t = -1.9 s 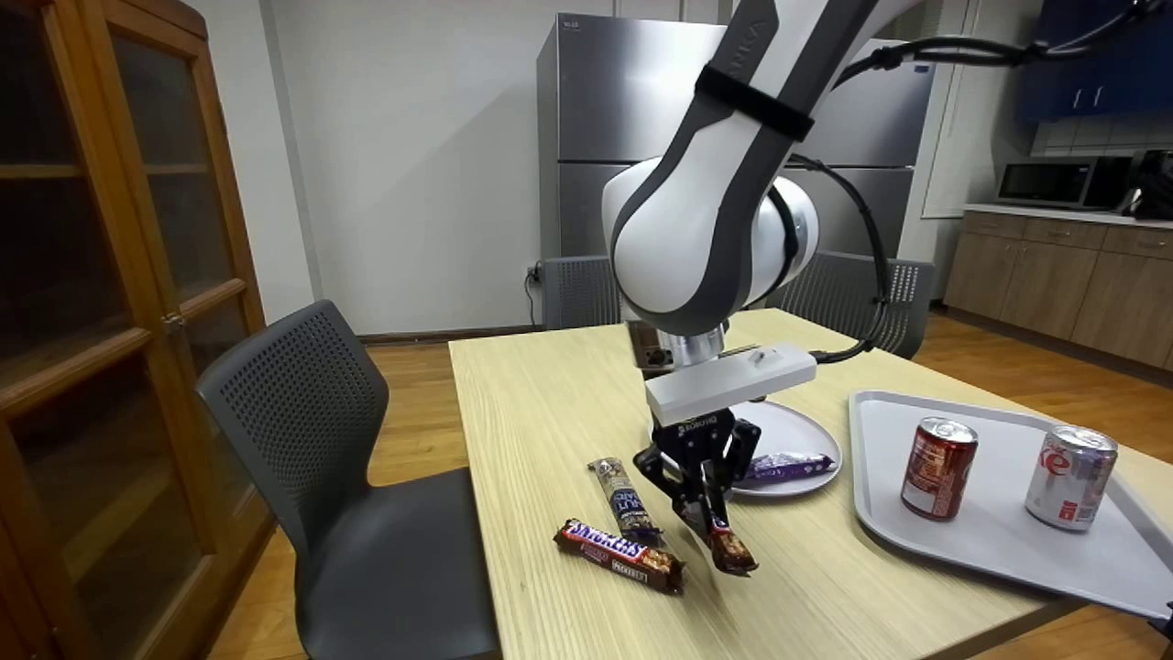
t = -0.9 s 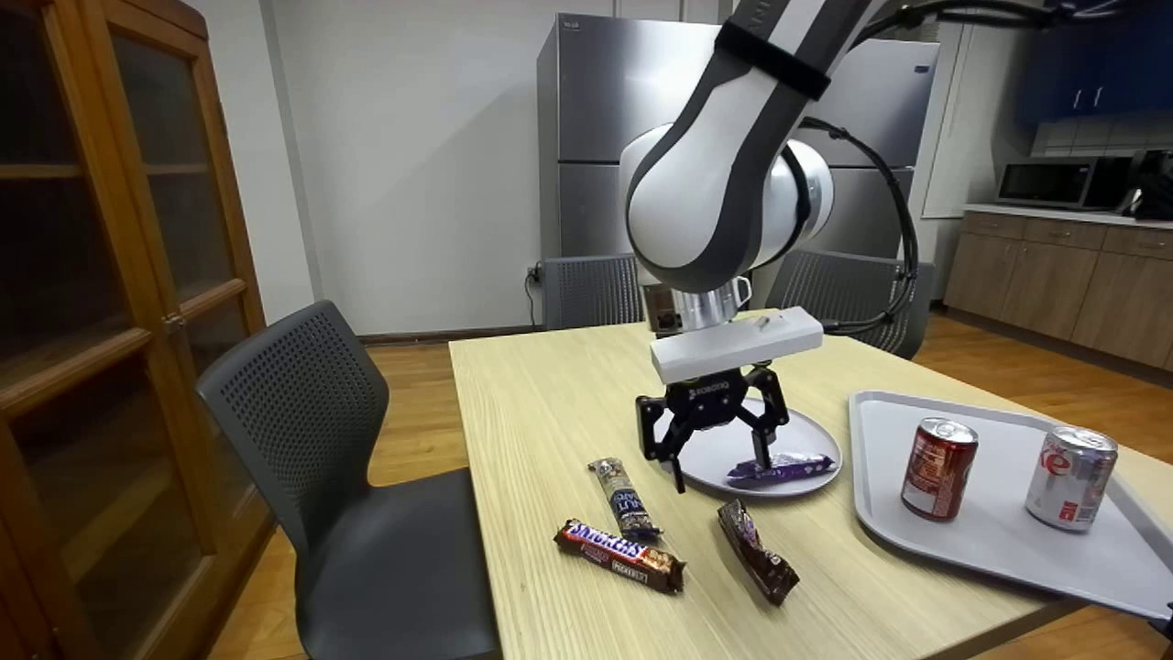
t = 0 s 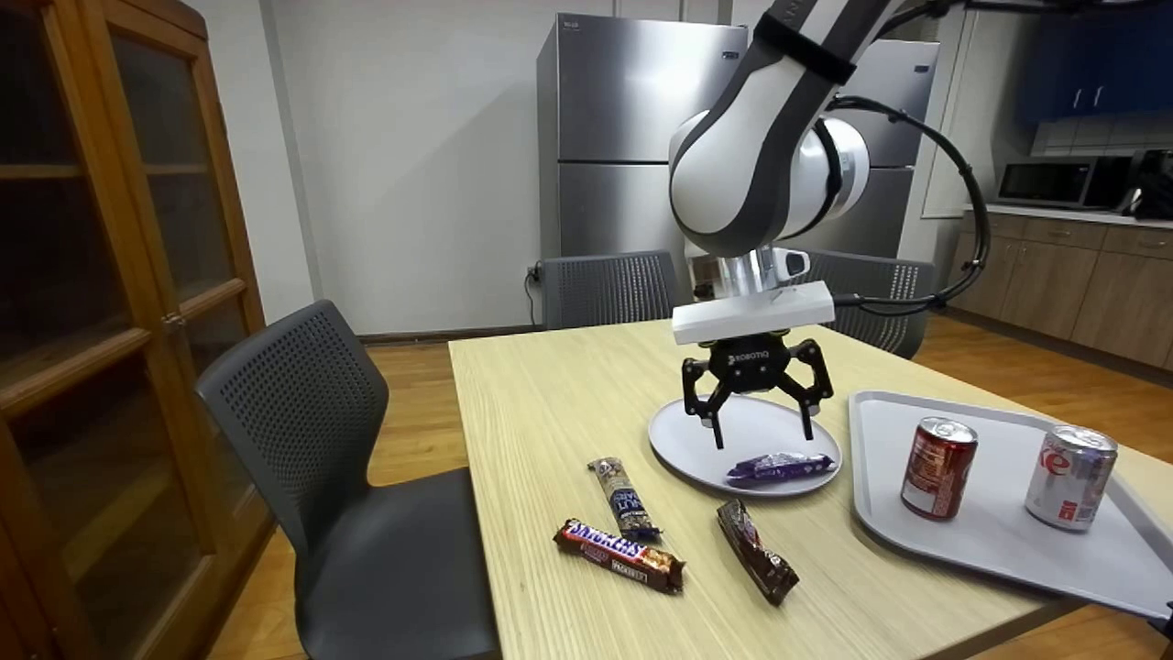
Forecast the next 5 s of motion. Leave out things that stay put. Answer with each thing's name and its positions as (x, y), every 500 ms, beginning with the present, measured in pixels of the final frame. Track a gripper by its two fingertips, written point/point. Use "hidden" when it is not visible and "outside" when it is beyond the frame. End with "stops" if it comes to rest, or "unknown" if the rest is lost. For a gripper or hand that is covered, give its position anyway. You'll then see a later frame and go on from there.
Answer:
purple wrapped snack bar: (781, 469) (781, 469) (781, 469) (781, 469) (781, 469) (781, 469) (781, 469) (781, 469) (778, 467) (769, 458) (762, 446)
gripper: (804, 435)/(724, 446) (805, 436)/(725, 447) (821, 439)/(742, 440) (803, 457)/(731, 449) (789, 466)/(724, 450) (794, 461)/(733, 442) (797, 465)/(738, 445) (800, 471)/(741, 450) (784, 473)/(755, 462) (773, 468)/(762, 464) (768, 452)/(756, 448)

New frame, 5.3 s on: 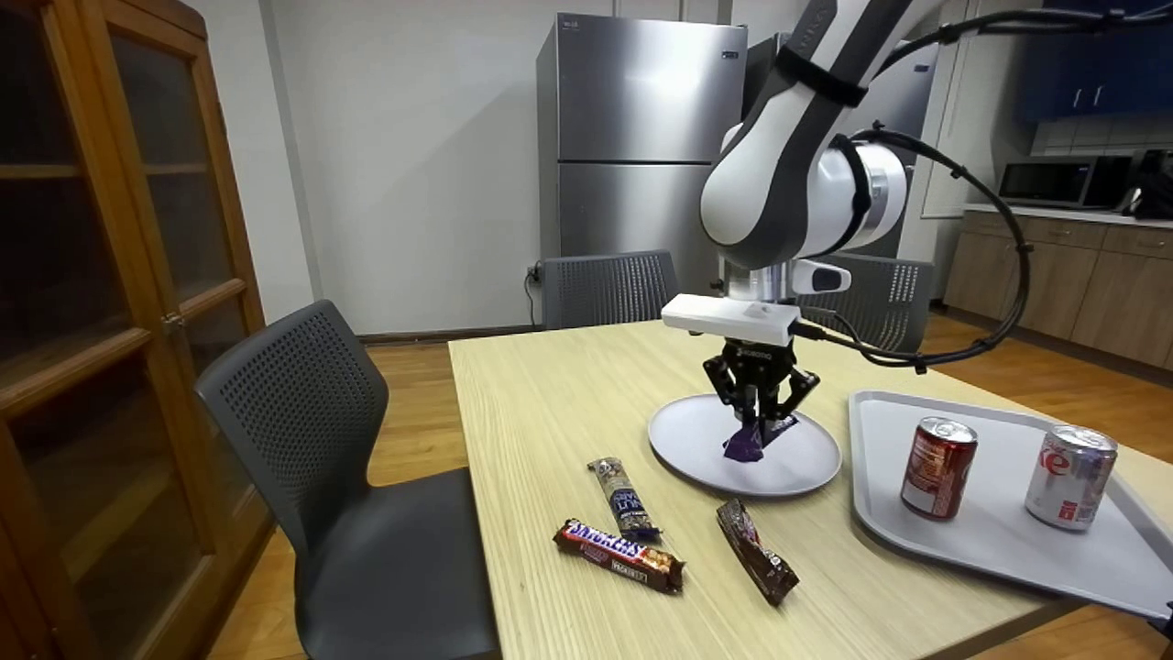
purple wrapped snack bar: (757, 436) (729, 464) (709, 503) (690, 543) (672, 582) (668, 619) (661, 638) (657, 636) (647, 631) (639, 627) (639, 626)
gripper: (763, 444)/(751, 440) (743, 465)/(728, 462) (727, 509)/(709, 508) (703, 539)/(684, 541) (665, 567)/(646, 571) (650, 598)/(633, 606) (645, 625)/(629, 636) (646, 624)/(630, 635) (661, 606)/(608, 641) (692, 556)/(602, 602) (739, 490)/(646, 518)

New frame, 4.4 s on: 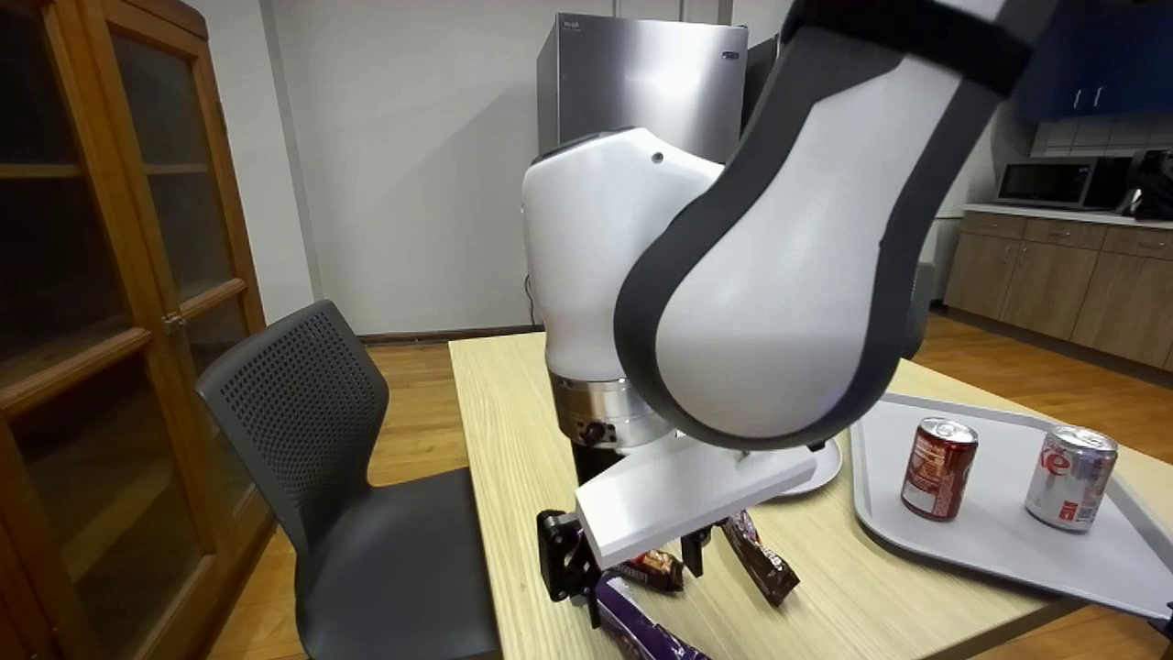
gripper: (685, 566)/(597, 615) (729, 503)/(636, 534) (775, 456)/(680, 469) (825, 435)/(729, 436) (888, 426)/(790, 419) (933, 418)/(832, 409) (932, 421)/(830, 413) (948, 407)/(847, 397) (981, 390)/(880, 377) (992, 386)/(897, 368) (980, 402)/(891, 378)

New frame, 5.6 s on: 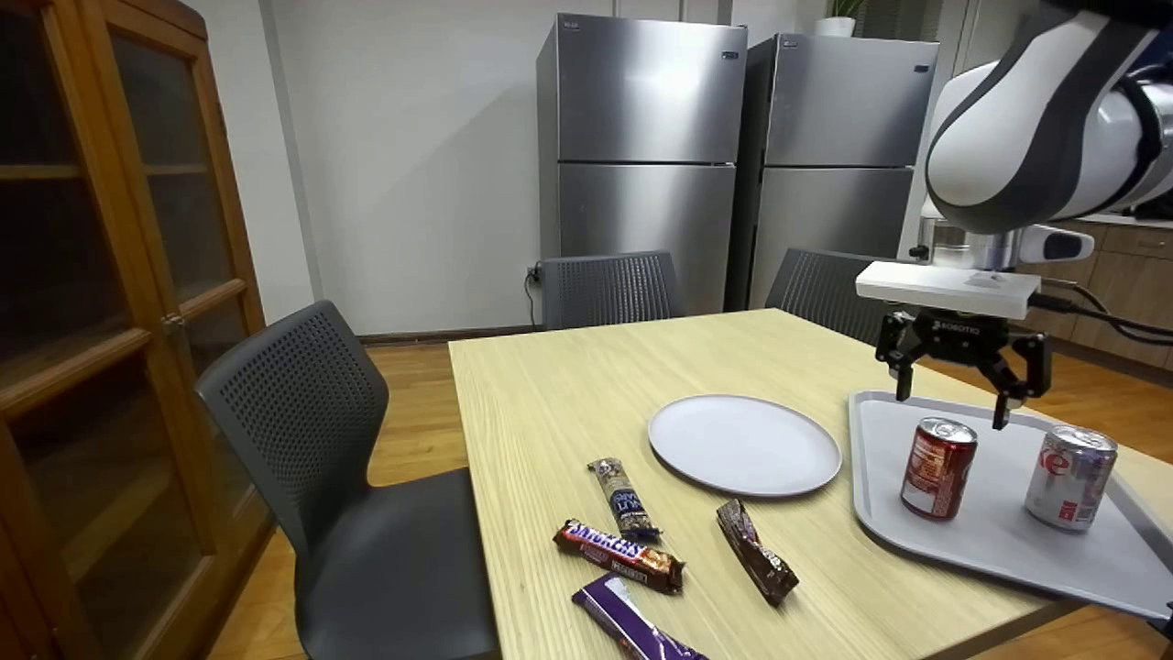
red soda can: (938, 467) (938, 467) (938, 467) (938, 467) (939, 468) (941, 465) (934, 443) (917, 423) (882, 405) (841, 398) (794, 404)
gripper: (996, 423)/(905, 399) (1002, 439)/(911, 415) (999, 456)/(908, 431) (1002, 461)/(911, 435) (999, 462)/(908, 437) (978, 462)/(918, 445) (974, 452)/(914, 434) (960, 410)/(901, 393) (919, 392)/(860, 376) (876, 387)/(819, 374) (820, 391)/(767, 380)

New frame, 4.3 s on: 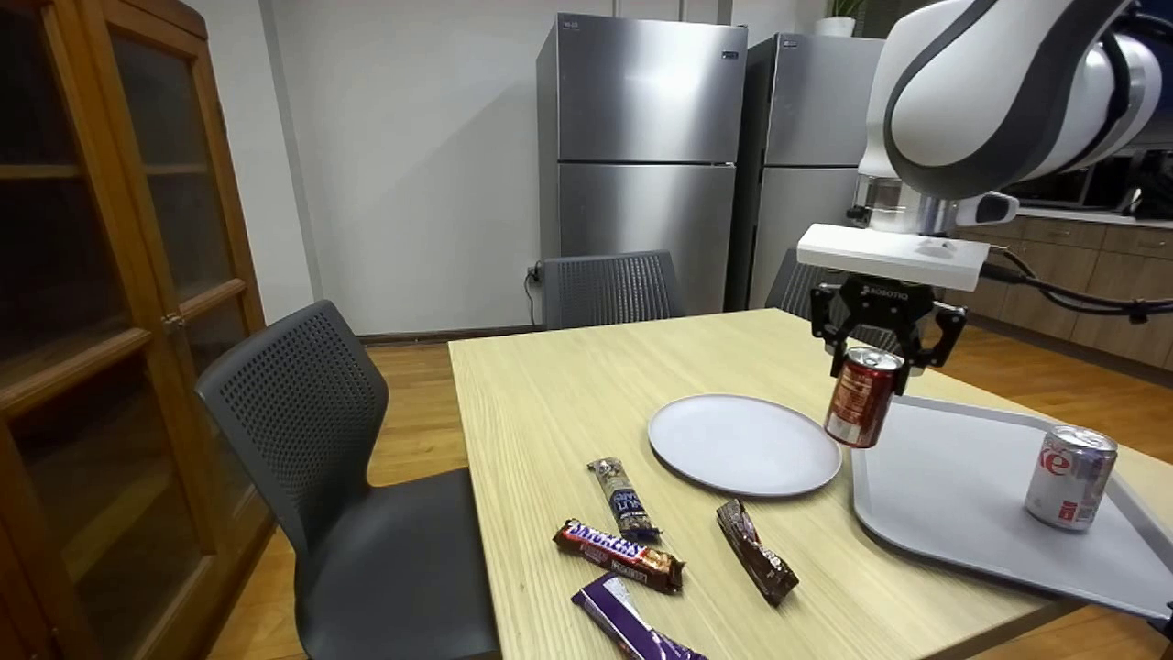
red soda can: (863, 396) (816, 401) (769, 407) (735, 411) (718, 416) (715, 427) stops
gripper: (897, 390)/(839, 375) (846, 389)/(791, 377) (794, 394)/(743, 385) (758, 401)/(711, 394) (742, 404)/(697, 398) (741, 415)/(696, 409) (752, 404)/(685, 396) (746, 366)/(680, 357) (778, 339)/(707, 334) (821, 326)/(746, 323) (823, 327)/(747, 324)

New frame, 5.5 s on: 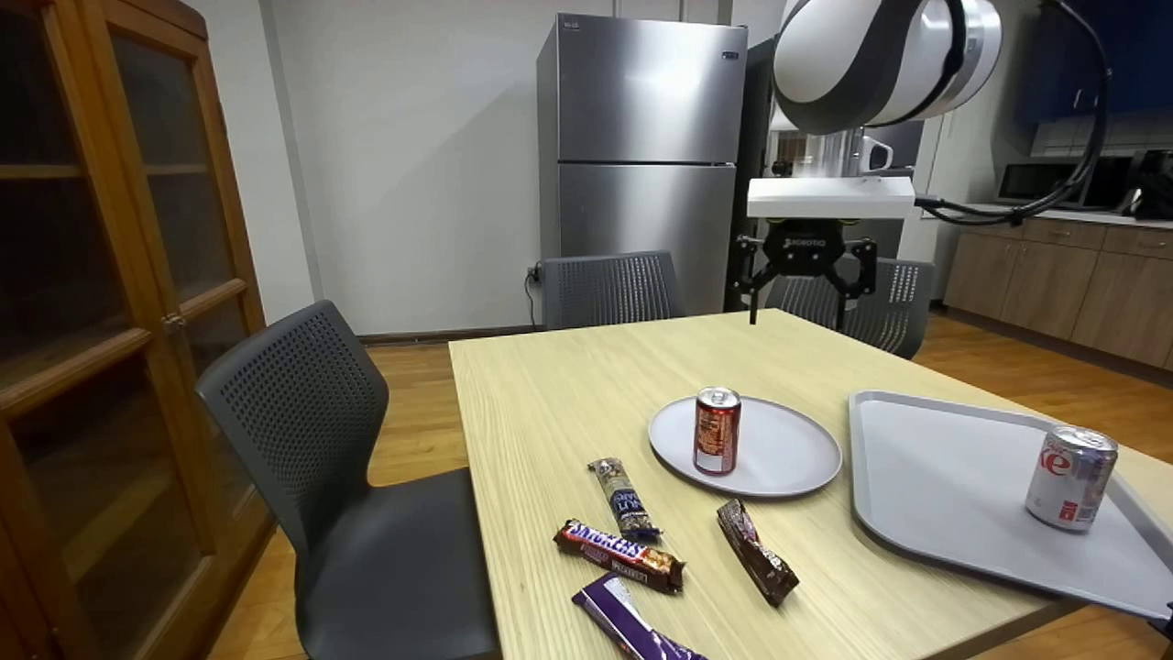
gripper: (832, 326)/(755, 322) (900, 305)/(818, 299) (975, 290)/(886, 282) (1042, 300)/(945, 290) (1099, 317)/(993, 306) (1134, 345)/(1021, 332) (1155, 375)/(1037, 360) (1152, 406)/(1037, 388) (1151, 408)/(1037, 390) (1146, 418)/(1032, 401) (1135, 436)/(1025, 417)

